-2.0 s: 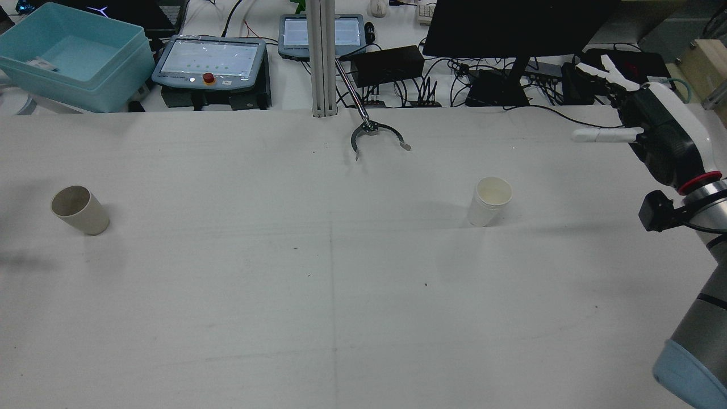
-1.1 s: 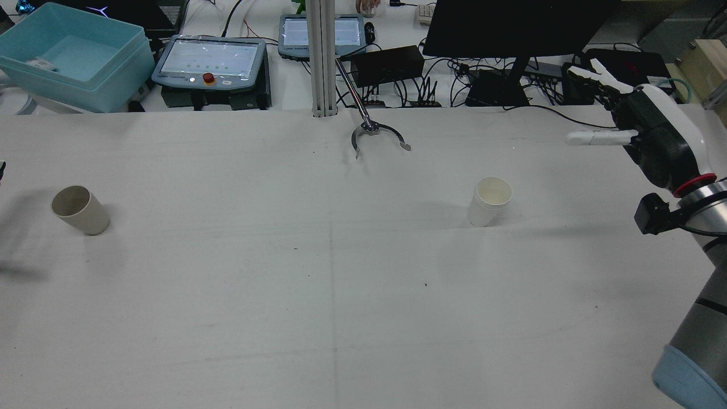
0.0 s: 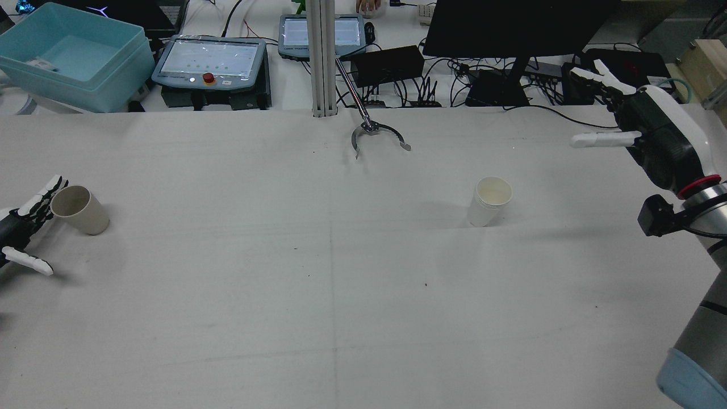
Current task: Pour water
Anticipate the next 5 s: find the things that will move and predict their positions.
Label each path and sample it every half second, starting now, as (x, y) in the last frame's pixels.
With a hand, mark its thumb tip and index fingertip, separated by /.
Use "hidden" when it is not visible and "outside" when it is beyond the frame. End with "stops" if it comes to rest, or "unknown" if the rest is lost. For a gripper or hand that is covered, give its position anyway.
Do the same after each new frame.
beige cup: (81, 210) (81, 210) (81, 210) (84, 209) (86, 209) (84, 208) (82, 204) (85, 180) (99, 170) (109, 179) (111, 182)
left robot hand: (51, 273)/(60, 176) (62, 262)/(67, 168) (73, 251)/(74, 160) (92, 245)/(83, 155) (98, 239)/(91, 156) (100, 234)/(107, 177) (100, 218)/(101, 186) (105, 197)/(105, 163) (120, 189)/(121, 155) (128, 197)/(132, 163) (130, 201)/(135, 167)
right robot hand: (571, 141)/(573, 70) (562, 150)/(563, 81) (553, 159)/(554, 92) (547, 164)/(548, 99) (546, 167)/(548, 101) (550, 171)/(548, 106) (549, 170)/(549, 105) (543, 163)/(548, 104) (523, 162)/(533, 105) (522, 161)/(530, 104) (521, 159)/(529, 102)

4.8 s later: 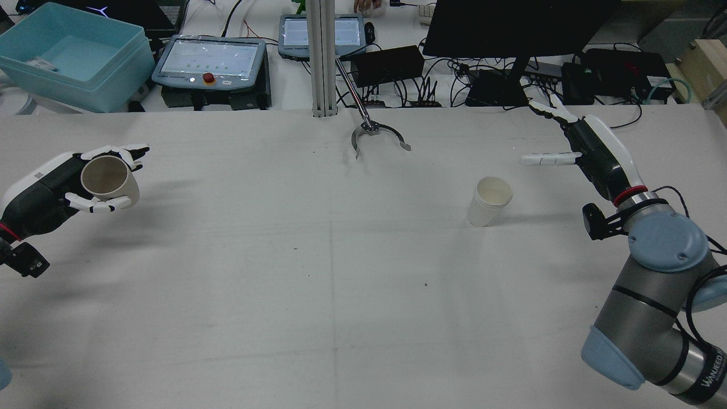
beige cup: (110, 182) (112, 182) (113, 181) (116, 177) (118, 169) (119, 161) (119, 160) (120, 161) (116, 157) (112, 157) (110, 160)
left robot hand: (129, 201)/(135, 167) (130, 200)/(136, 166) (132, 199)/(137, 165) (134, 196)/(140, 162) (137, 189)/(143, 155) (139, 180)/(146, 148) (139, 179)/(146, 147) (139, 181)/(146, 148) (136, 178)/(141, 144) (131, 176)/(145, 142) (129, 176)/(147, 146)
right robot hand: (521, 160)/(529, 102) (519, 158)/(527, 100) (519, 155)/(527, 97) (521, 151)/(531, 95) stops

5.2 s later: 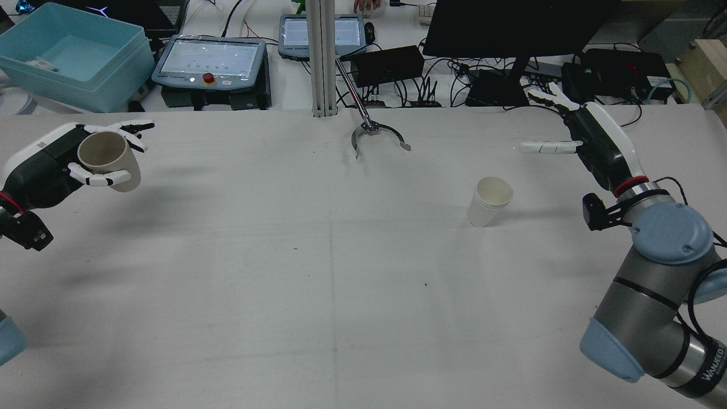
beige cup: (110, 160) (108, 151) (99, 141) (91, 136) (87, 133) (83, 130) (83, 130) (84, 133) (84, 135) (94, 135) (118, 136)
white paper cup: (490, 201) (490, 201) (490, 201) (490, 201) (490, 201) (490, 201) (489, 201) (487, 199) (486, 202) (491, 196) (499, 179)
left robot hand: (129, 175)/(145, 149) (128, 166)/(143, 140) (119, 155)/(133, 129) (112, 149)/(122, 122) (108, 145)/(117, 117) (104, 142)/(113, 115) (104, 142)/(113, 115) (106, 145)/(114, 119) (106, 147)/(114, 122) (115, 147)/(124, 121) (139, 149)/(148, 123)
right robot hand: (519, 148)/(529, 91) (515, 161)/(527, 103) (530, 165)/(545, 104) (518, 186)/(531, 128) (504, 207)/(519, 149) (491, 214)/(507, 159) (473, 223)/(490, 169) (465, 223)/(480, 169) (465, 217)/(481, 178) (470, 203)/(488, 177) (479, 187)/(496, 156)

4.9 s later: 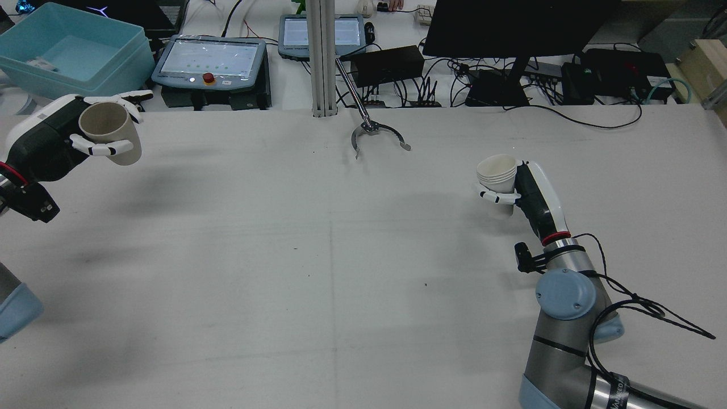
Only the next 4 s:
beige cup: (110, 133) (176, 160) (242, 186) (307, 213) (321, 229) (327, 230) (332, 227) (324, 211) (272, 143)
white paper cup: (499, 183) (505, 147) (511, 111) (516, 75) (450, 111) (410, 149) (391, 172) (403, 144) (522, 63)
left robot hand: (132, 145)/(141, 119) (194, 176)/(205, 150) (257, 207)/(269, 182) (320, 238)/(334, 213) (334, 252)/(347, 227) (340, 252)/(354, 227) (345, 249)/(357, 223) (338, 232)/(351, 207) (289, 162)/(302, 138)
right robot hand: (478, 190)/(495, 161) (483, 166)/(498, 120) (488, 143)/(500, 78) (493, 120)/(502, 37) (434, 150)/(436, 76) (401, 184)/(397, 117) (385, 203)/(379, 139) (394, 178)/(392, 109) (490, 86)/(510, 27)

